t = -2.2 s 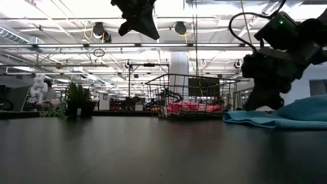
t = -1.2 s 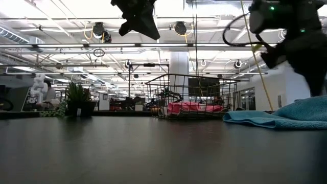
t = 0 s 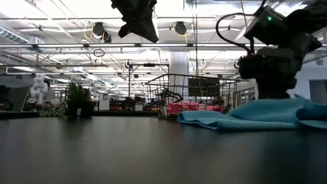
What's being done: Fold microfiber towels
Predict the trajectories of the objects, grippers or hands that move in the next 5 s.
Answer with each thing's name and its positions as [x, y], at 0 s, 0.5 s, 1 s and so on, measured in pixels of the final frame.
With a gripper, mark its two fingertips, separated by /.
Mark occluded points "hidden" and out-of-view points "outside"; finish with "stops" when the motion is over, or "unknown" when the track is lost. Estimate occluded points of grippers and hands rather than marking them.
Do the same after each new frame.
left gripper: [155, 42]/[158, 40] [154, 43]/[157, 41] [153, 44]/[156, 42] [152, 44]/[155, 42] [152, 44]/[155, 42] [155, 54]/[158, 51] [158, 70]/[161, 68] [160, 88]/[164, 86] [162, 105]/[166, 104] [164, 110]/[167, 109] [165, 107]/[168, 106]
right gripper: [273, 117]/[269, 114] [265, 93]/[244, 96] [273, 90]/[263, 90] [285, 94]/[281, 92] [282, 101]/[278, 99] [279, 106]/[270, 104] [282, 108]/[269, 106] [282, 108]/[270, 106] [283, 108]/[271, 106] [285, 109]/[273, 106] [287, 109]/[275, 107]

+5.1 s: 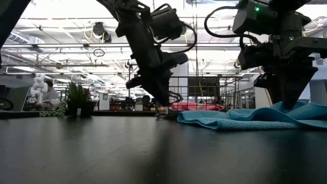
blue microfiber towel: [262, 117] [262, 117] [262, 117] [261, 117] [261, 117] [261, 117] [262, 117] [262, 116] [262, 116] [249, 108] [188, 70]
left gripper: [165, 106]/[168, 105] [171, 113]/[175, 112] [179, 116]/[184, 112] [177, 117]/[181, 115] [174, 119]/[177, 118] [174, 119]/[182, 114] [173, 119]/[185, 111] [173, 118]/[182, 113] [174, 118]/[179, 114] [170, 106]/[173, 105] [155, 62]/[157, 61]
right gripper: [288, 109]/[275, 107] [285, 110]/[272, 107] [284, 110]/[272, 107] [283, 110]/[272, 107] [282, 110]/[271, 107] [282, 110]/[271, 107] [281, 110]/[271, 107] [277, 109]/[269, 106] [273, 107]/[268, 105] [259, 90]/[257, 89] [219, 27]/[216, 25]

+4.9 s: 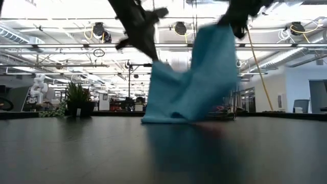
blue microfiber towel: [193, 82] [168, 21] [175, 48] [179, 62] [195, 61] [204, 43] [178, 43] [161, 70] [173, 81] [184, 94] [185, 104]
left gripper: [155, 62]/[157, 61] outside outside outside outside outside outside outside outside [105, 57]/[108, 55] [111, 61]/[114, 59]
right gripper: [219, 27]/[216, 25] outside outside outside outside outside outside outside [236, 7]/[233, 5] [235, 40]/[232, 38] [231, 67]/[228, 64]

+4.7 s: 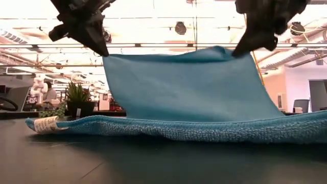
blue microfiber towel: [188, 100] [183, 107] [179, 107] [184, 99] [186, 102] [186, 113] [186, 123] [186, 123] [186, 123] [188, 123] [174, 120]
left gripper: [105, 57]/[108, 55] [115, 63]/[118, 62] [120, 66]/[122, 65] [100, 60]/[104, 59] [92, 63]/[96, 61] [90, 72]/[95, 67] [89, 80]/[95, 73] [98, 91]/[106, 84] [103, 105]/[113, 101] [115, 112]/[127, 110] [115, 105]/[122, 104]
right gripper: [235, 57]/[232, 55] [228, 73]/[226, 71] [219, 72]/[217, 70] [257, 57]/[254, 54] outside outside outside outside outside outside outside

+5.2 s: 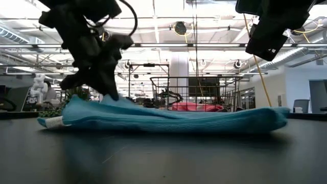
left gripper: [113, 101]/[118, 99] [113, 106]/[117, 105] [113, 106]/[116, 105] [113, 106]/[116, 105] [114, 106]/[118, 105] [116, 106]/[120, 103] [116, 105]/[121, 103] [113, 102]/[118, 99] [97, 91]/[103, 88] [100, 86]/[104, 83] [98, 91]/[103, 89]
right gripper: outside outside outside [250, 108]/[246, 97] [246, 110]/[242, 102] [237, 113]/[234, 107] [232, 114]/[229, 110] [232, 111]/[229, 105] [236, 109]/[231, 100] [237, 90]/[237, 77] [251, 85]/[255, 78]

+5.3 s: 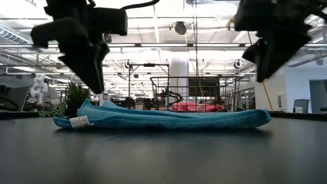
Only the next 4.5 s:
left gripper: [97, 94]/[102, 92] [83, 103]/[88, 100] [81, 104]/[86, 101] [81, 104]/[86, 101] [81, 104]/[86, 101] [81, 104]/[86, 101] [82, 104]/[87, 101] [84, 103]/[89, 100] [79, 107]/[84, 105] [73, 113]/[76, 112]
right gripper: [260, 82]/[266, 78] [264, 89]/[273, 85] [263, 95]/[274, 91] [255, 112]/[266, 112] [241, 100]/[252, 101] [242, 103]/[252, 104] [242, 110]/[253, 111] [244, 118]/[255, 119] [244, 117]/[251, 118] [245, 116]/[249, 117]

